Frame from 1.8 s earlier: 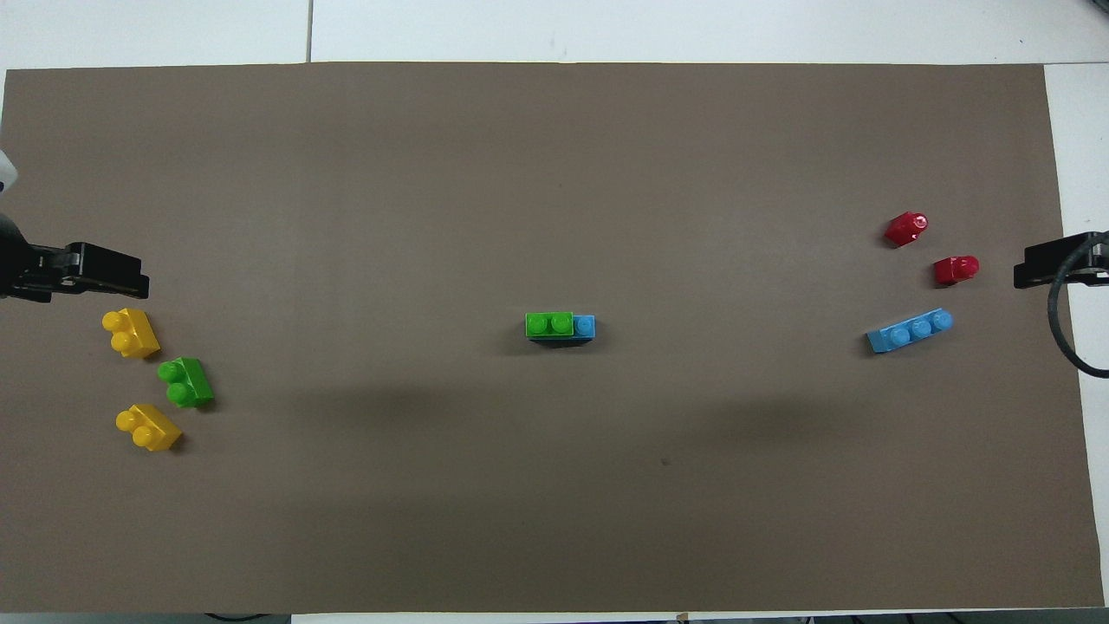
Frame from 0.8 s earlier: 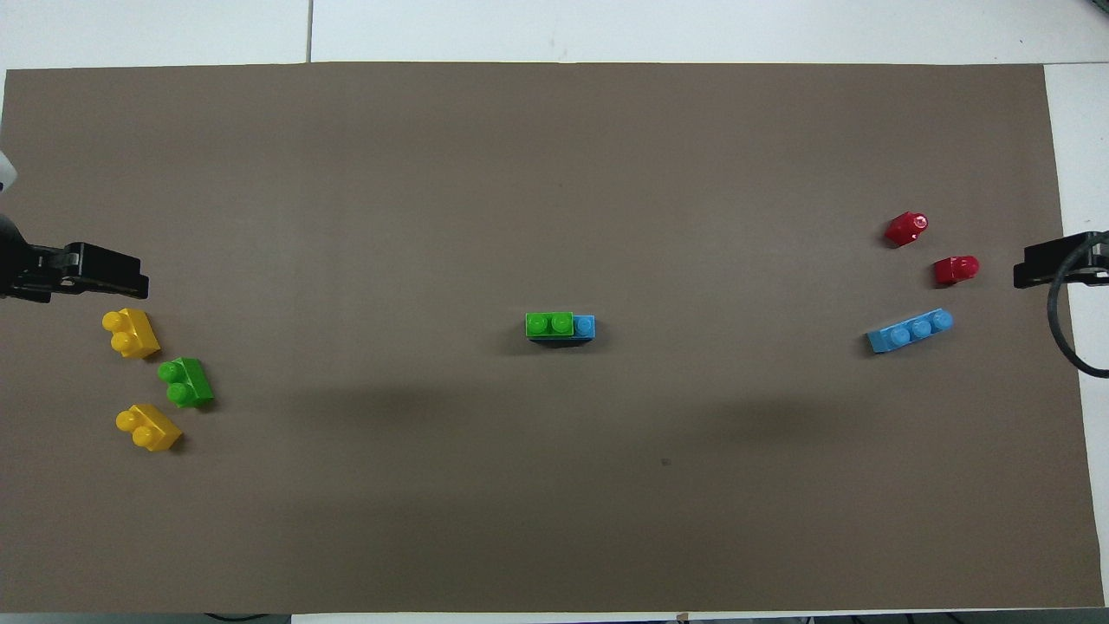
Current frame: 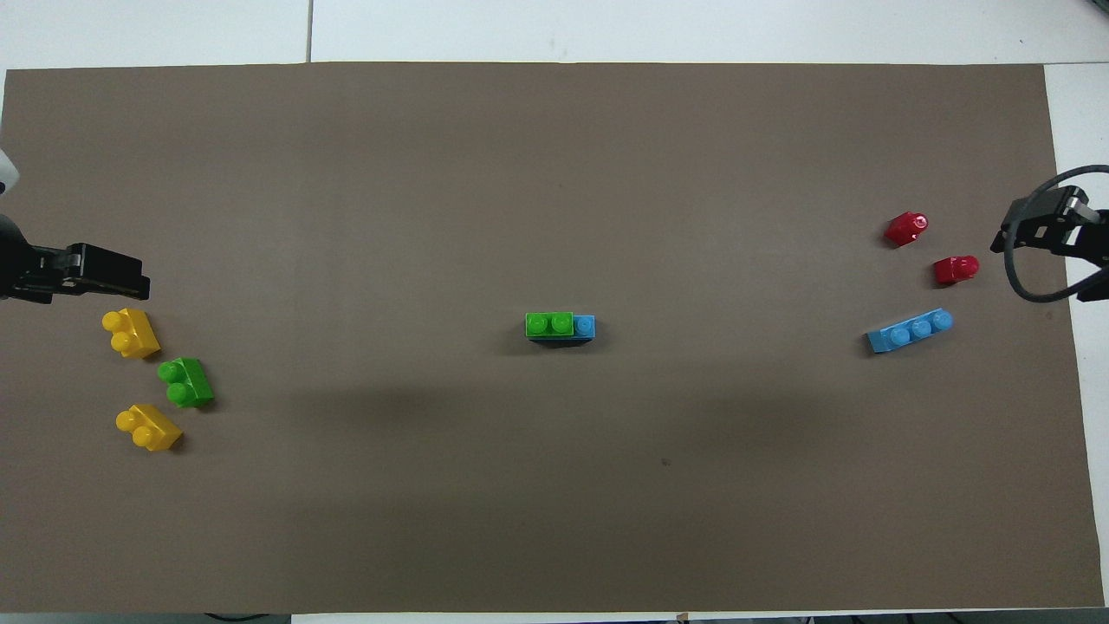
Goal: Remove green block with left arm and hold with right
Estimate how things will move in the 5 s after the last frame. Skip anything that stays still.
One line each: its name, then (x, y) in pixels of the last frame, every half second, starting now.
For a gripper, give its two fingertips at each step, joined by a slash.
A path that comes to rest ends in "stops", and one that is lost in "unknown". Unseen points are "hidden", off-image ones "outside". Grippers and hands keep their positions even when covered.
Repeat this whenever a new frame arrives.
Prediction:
robot's left gripper: (138, 287)/(45, 291) (141, 296)/(49, 300) (184, 302)/(92, 326) (265, 296)/(197, 359) (336, 299)/(302, 379) (391, 312)/(376, 396) (464, 317)/(460, 394) (482, 308)/(489, 379) (502, 303)/(513, 371) (523, 307)/(536, 371) (531, 300)/(545, 362)
robot's right gripper: (1085, 287)/(1003, 243) (962, 314)/(914, 240) (879, 316)/(853, 237) (801, 314)/(788, 237) (727, 315)/(720, 241) (681, 316)/(676, 245) (649, 325)/(646, 258) (632, 347)/(627, 281) (603, 357)/(599, 293) (582, 363)/(579, 302) (585, 360)/(582, 300)

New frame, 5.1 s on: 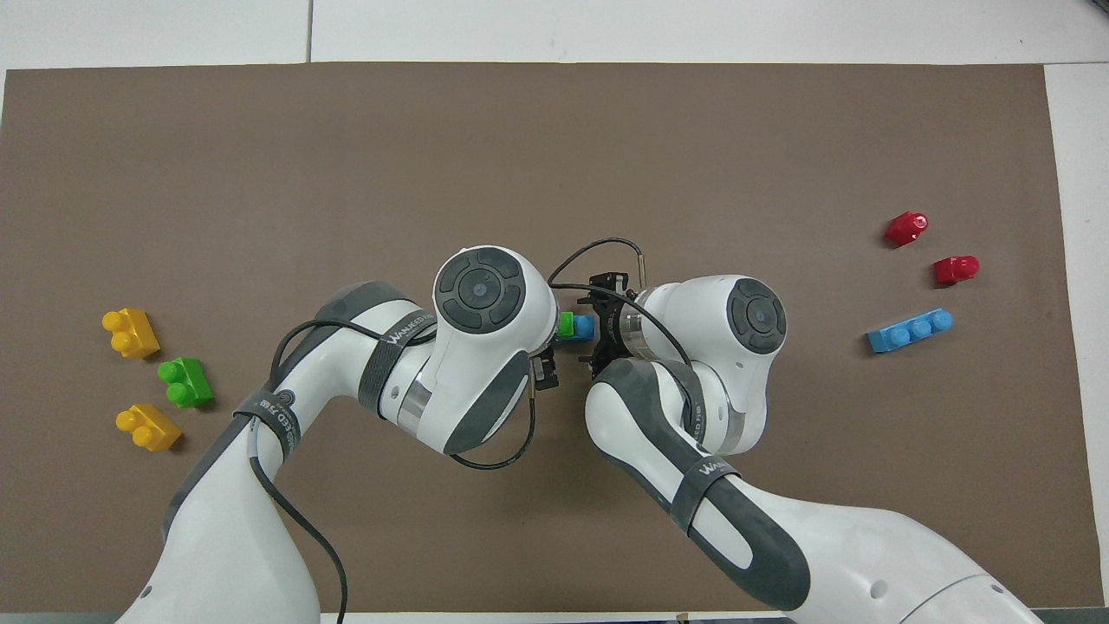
green block: (549, 324) (549, 328) (549, 328) (548, 325) (547, 323) (522, 312) (438, 293) (312, 277) (232, 284) (194, 297) (203, 296)
long blue block: (560, 328) (560, 329) (560, 329) (560, 328) (560, 328) (563, 325) (607, 296) (698, 273) (777, 278) (834, 279) (859, 272)
robot's left gripper: (532, 299)/(546, 361) (531, 297)/(546, 359) (530, 300)/(544, 361) (533, 312)/(541, 347) (534, 317)/(539, 340) (511, 304)/(517, 328) (431, 283)/(434, 309) (304, 263)/(299, 288) (220, 265)/(207, 287) (194, 277)/(178, 295) (204, 275)/(188, 292)
robot's right gripper: (586, 356)/(584, 301) (583, 341)/(583, 318) (583, 339)/(583, 317) (584, 338)/(582, 316) (584, 336)/(582, 315) (585, 336)/(583, 314) (628, 304)/(624, 283) (718, 277)/(711, 254) (804, 280)/(795, 259) (850, 283)/(843, 261) (876, 274)/(868, 253)

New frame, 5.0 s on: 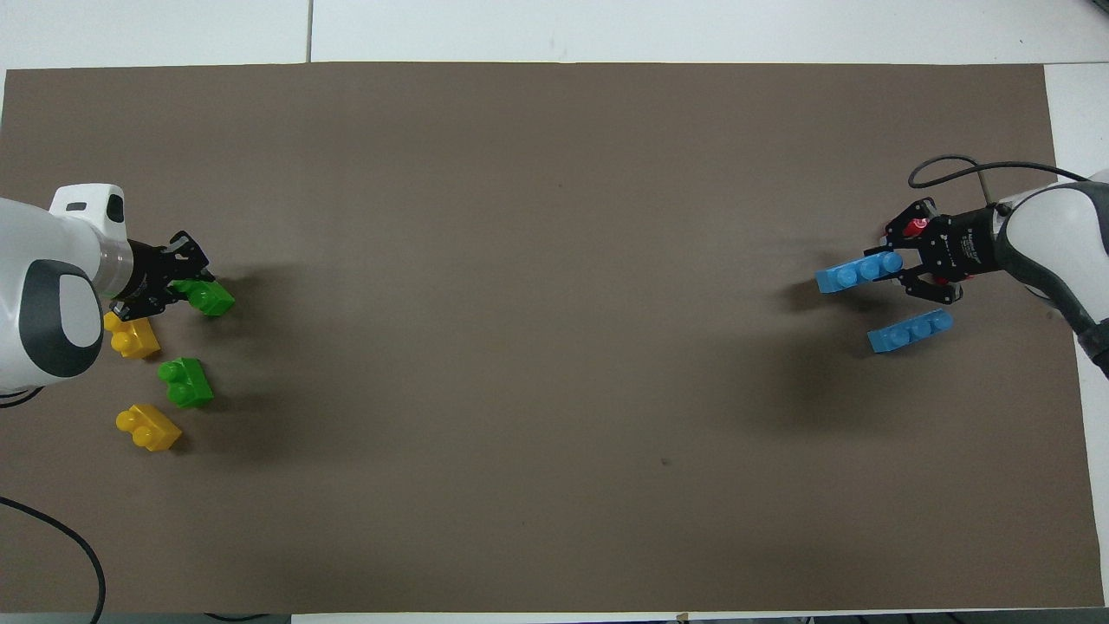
robot's left gripper: (204, 275)/(188, 292) (204, 273)/(189, 290) (203, 272)/(188, 289) (208, 264)/(180, 294) (211, 238)/(168, 282) (214, 222)/(151, 257) (196, 235)/(117, 251) (159, 263)/(69, 278) (151, 290)/(59, 308) (141, 293)/(46, 312) (140, 292)/(45, 311)
robot's right gripper: (876, 274)/(868, 253) (875, 274)/(868, 254) (870, 273)/(863, 252) (869, 274)/(863, 253) (875, 284)/(862, 242) (876, 286)/(858, 234) (884, 284)/(864, 230) (942, 285)/(910, 222) (976, 274)/(914, 225) (1036, 275)/(948, 254) (1085, 277)/(985, 277)

